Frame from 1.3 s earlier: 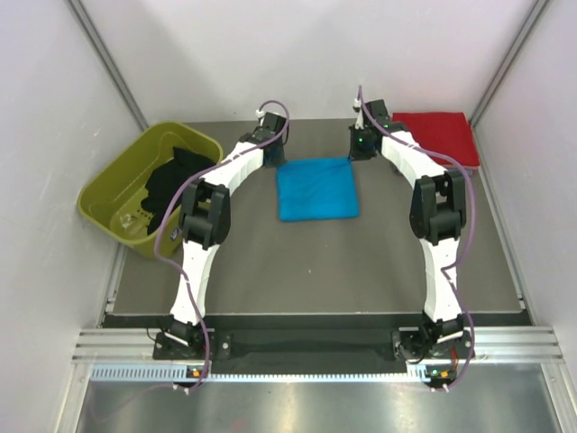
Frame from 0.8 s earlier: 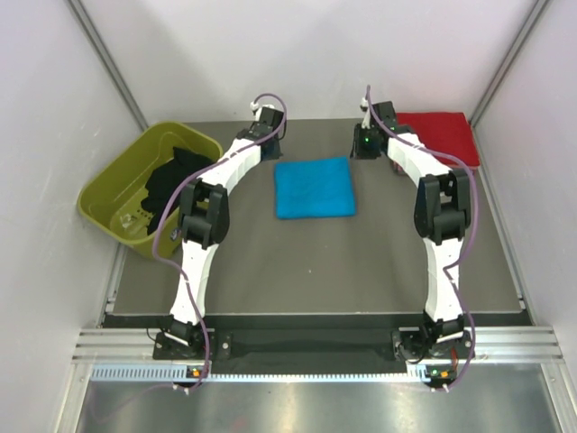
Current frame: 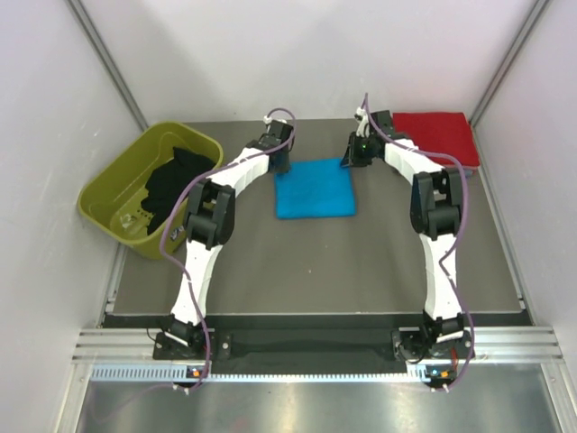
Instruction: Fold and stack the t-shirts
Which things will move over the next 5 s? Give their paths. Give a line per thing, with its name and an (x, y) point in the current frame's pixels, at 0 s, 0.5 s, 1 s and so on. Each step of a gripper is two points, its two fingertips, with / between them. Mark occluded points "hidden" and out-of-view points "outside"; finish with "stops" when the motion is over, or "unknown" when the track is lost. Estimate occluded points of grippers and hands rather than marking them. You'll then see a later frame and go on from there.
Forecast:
folded blue t-shirt: (315, 189) (315, 189) (315, 189) (315, 189) (315, 189) (315, 189) (315, 195) (315, 204) stops
robot's left gripper: (279, 170)/(282, 170) (279, 163)/(283, 163) (284, 216)/(288, 216) (275, 210)/(280, 210) (273, 210)/(281, 209) (278, 219)/(281, 219) (279, 220)/(279, 220) (259, 226)/(271, 226) (256, 205)/(270, 206) (249, 213)/(264, 213) (248, 211)/(263, 212)
robot's right gripper: (341, 166)/(343, 166) (350, 161)/(353, 161) (346, 197)/(349, 197) (353, 201)/(357, 202) (352, 198)/(359, 198) (352, 211)/(357, 211) (356, 220)/(356, 220) (361, 233)/(370, 234) (348, 184)/(363, 186) (345, 189)/(356, 190) (350, 188)/(350, 188)

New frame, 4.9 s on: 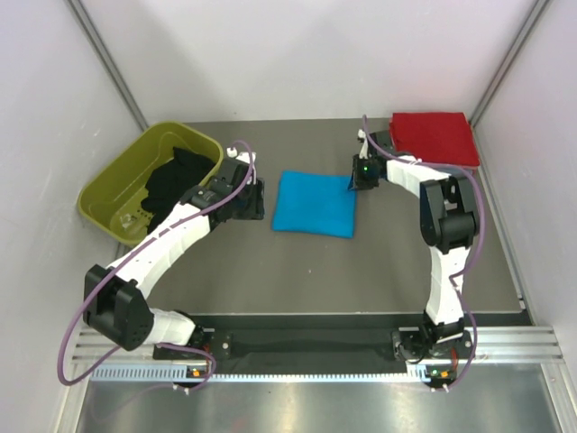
folded blue t-shirt: (314, 205) (329, 194) (358, 176) (394, 154) (419, 136) (427, 134) stops
robot's left gripper: (248, 211)/(263, 212) (246, 211)/(261, 212) (243, 211)/(258, 212) (243, 212)/(259, 213) (244, 215)/(260, 216) (245, 217)/(260, 218) (243, 218)/(259, 219) (242, 218)/(258, 220) (242, 219)/(258, 220) (257, 200)/(272, 202) (244, 187)/(273, 191)
robot's right gripper: (349, 189)/(351, 189) (357, 178)/(357, 178) (380, 143)/(380, 143) (415, 118)/(415, 118) (442, 101)/(442, 101) (457, 100)/(457, 100) (454, 98)/(454, 98) (461, 100)/(461, 100) (454, 102)/(469, 99) (437, 90)/(472, 95) (401, 187)/(427, 199)

